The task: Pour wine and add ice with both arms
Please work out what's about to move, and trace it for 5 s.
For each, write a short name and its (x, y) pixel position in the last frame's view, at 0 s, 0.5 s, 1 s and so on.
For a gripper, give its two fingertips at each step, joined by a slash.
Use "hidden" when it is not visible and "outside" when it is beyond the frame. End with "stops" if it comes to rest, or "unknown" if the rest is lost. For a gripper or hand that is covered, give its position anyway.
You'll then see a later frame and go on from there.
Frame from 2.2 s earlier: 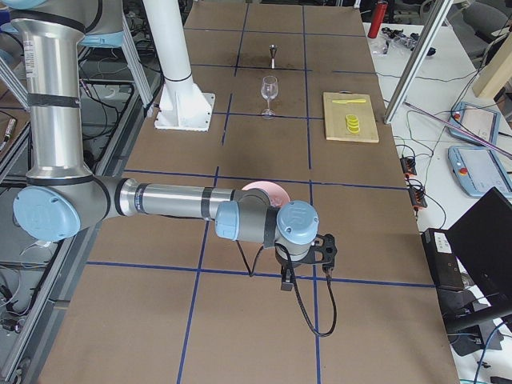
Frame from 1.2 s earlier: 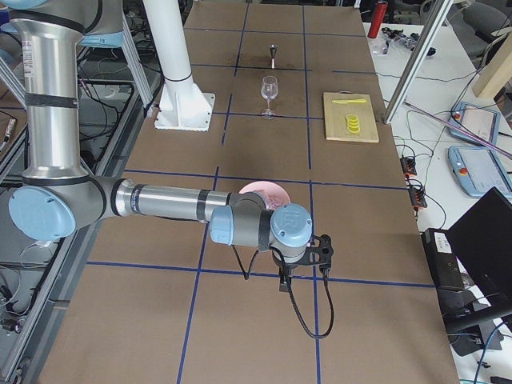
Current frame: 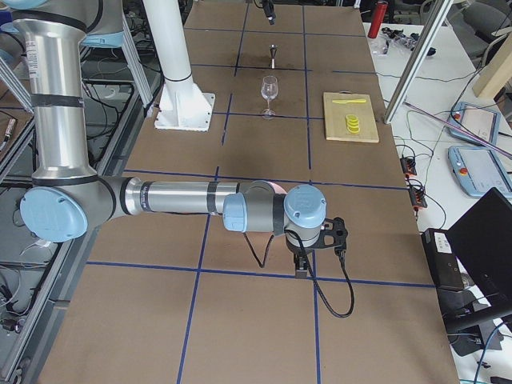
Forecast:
steel jigger: (273, 57) (273, 57) (273, 57) (273, 57) (273, 57) (273, 57) (273, 57) (273, 56) (276, 53) (278, 51) (280, 48)
robot's left gripper: (267, 20)/(265, 25) (255, 34)/(255, 39) (255, 41)/(255, 48) (261, 47)/(261, 55) (264, 52)/(264, 60) (267, 55)/(267, 63) (271, 52)/(272, 59) (273, 53)/(274, 60) (275, 55)/(276, 58) (278, 53)/(278, 54) (283, 48)/(284, 50)
robot's right gripper: (298, 235)/(299, 265) (302, 224)/(299, 253) (304, 208)/(301, 237) (303, 185)/(300, 211) (300, 167)/(295, 191) (297, 158)/(291, 181) (293, 152)/(287, 175) stops

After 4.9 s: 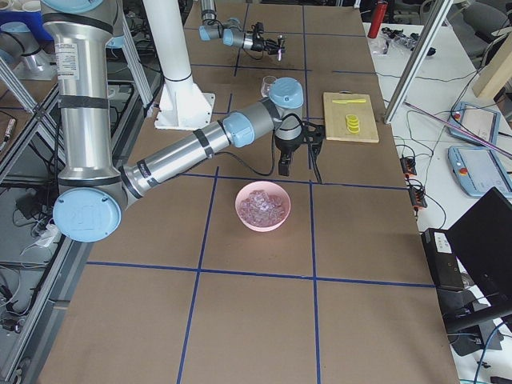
steel jigger: (280, 48) (282, 49) (285, 49) (287, 50) (284, 54) (281, 58) (278, 58) stops
robot's left gripper: (283, 48)/(283, 50) (288, 47)/(288, 49) (292, 44)/(292, 46) (292, 50)/(291, 53) (288, 59)/(286, 62) (287, 59)/(286, 62) (285, 56)/(283, 60) (280, 60)/(278, 64) stops
robot's right gripper: (291, 152)/(286, 174) (290, 153)/(285, 175) (288, 159)/(283, 180) (277, 170)/(273, 192) (275, 170)/(271, 191) stops

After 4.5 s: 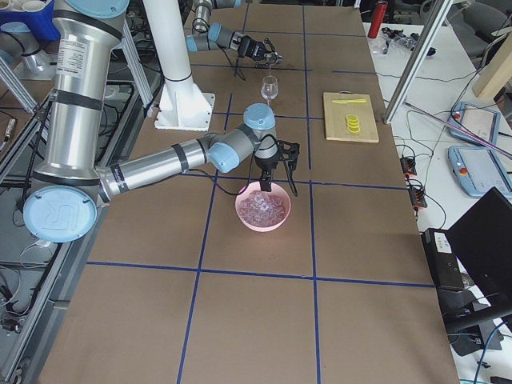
steel jigger: (274, 58) (274, 57) (274, 57) (273, 58) (272, 58) (271, 58) (271, 56) (273, 52) (275, 46) (275, 42) (275, 40)
robot's left gripper: (281, 59)/(279, 63) (281, 58)/(279, 62) (282, 55)/(280, 60) (281, 56)/(280, 60) (279, 57)/(277, 61) (277, 57)/(276, 62) (277, 57)/(275, 62) (280, 52)/(278, 56) (280, 48)/(279, 52) (280, 42)/(279, 45) (280, 39)/(279, 42)
robot's right gripper: (273, 169)/(268, 190) (273, 169)/(268, 190) (273, 170)/(268, 191) (273, 170)/(268, 191) (273, 170)/(268, 191) (274, 170)/(269, 191) (274, 170)/(269, 190) (274, 174)/(269, 194) (273, 180)/(268, 199) (272, 180)/(268, 200) (273, 189)/(269, 209)

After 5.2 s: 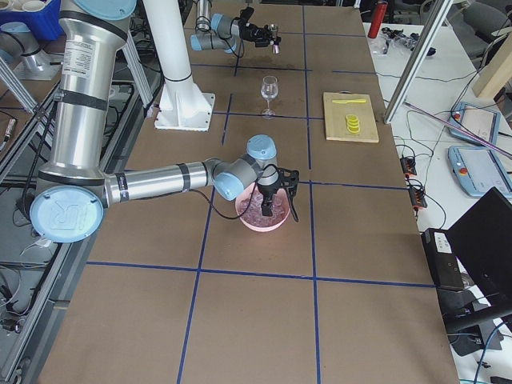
clear ice cube: (259, 213) (259, 213) (258, 210) (258, 208) (257, 205) (257, 199) (258, 192) (259, 185) (259, 176) (259, 168) (259, 164)
robot's left gripper: (280, 39)/(278, 42) (279, 41)/(277, 44) (279, 42)/(277, 44) (279, 42)/(277, 45) (278, 43)/(276, 46) (275, 46)/(274, 48) (274, 44)/(273, 45) (276, 41)/(275, 42) (277, 40)/(276, 42) (276, 46)/(275, 48) (276, 50)/(275, 51)
robot's right gripper: (273, 194)/(269, 214) (269, 196)/(264, 216) (265, 199)/(260, 217) (263, 205)/(261, 211) (261, 199)/(260, 205) (262, 191)/(261, 197) (263, 186)/(262, 192) (264, 178)/(263, 184) (265, 167)/(264, 173) (265, 159)/(264, 165) (265, 157)/(264, 163)

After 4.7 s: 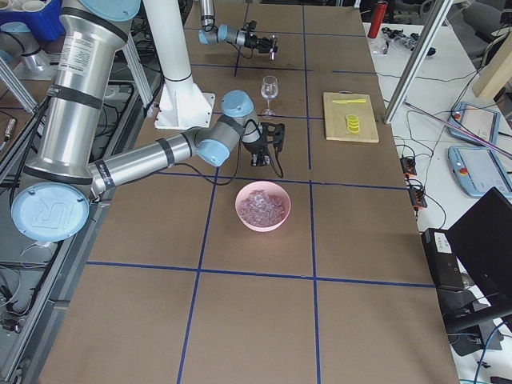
clear ice cube: (259, 165) (259, 164) (259, 164) (259, 163) (259, 163) (259, 162) (260, 159) (262, 145) (263, 117) (265, 90) (265, 80)
robot's left gripper: (276, 47)/(275, 49) (275, 50)/(275, 52) (275, 51)/(275, 53) (275, 52)/(274, 54) (274, 51)/(273, 56) (272, 52)/(269, 60) (269, 47)/(264, 55) (263, 49)/(257, 56) (255, 44)/(248, 51) (248, 43)/(241, 48) (245, 36)/(239, 42)
robot's right gripper: (265, 158)/(264, 164) (265, 157)/(264, 163) (265, 156)/(264, 163) (265, 156)/(264, 162) (265, 156)/(264, 162) (266, 155)/(265, 161) (267, 150)/(266, 156) (269, 143)/(268, 150) (275, 117)/(274, 124) (274, 82)/(273, 88) (267, 73)/(265, 78)

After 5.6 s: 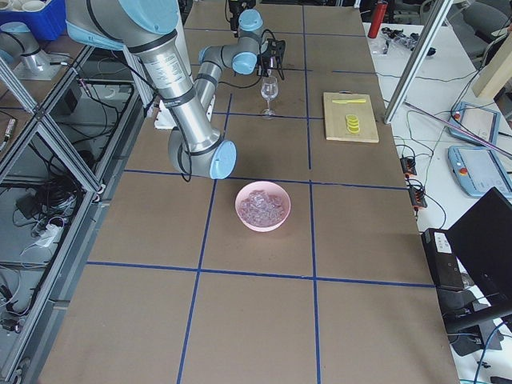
clear ice cube: (265, 76) (267, 83) (268, 90) (269, 92) (269, 93) hidden hidden (269, 94) stops
robot's left gripper: (241, 30)/(235, 36) (239, 26)/(234, 32) (241, 18)/(235, 23) (261, 5)/(254, 10) outside/(285, 6) outside/(307, 1) outside outside outside outside outside
robot's right gripper: (267, 71)/(265, 76) (267, 68)/(265, 77) (269, 62)/(265, 79) (277, 62)/(271, 80) (285, 72)/(281, 90) (303, 101)/(302, 119) (320, 154)/(324, 172) (318, 202)/(325, 226) (303, 229)/(308, 255) (301, 235)/(305, 263) (301, 236)/(304, 264)

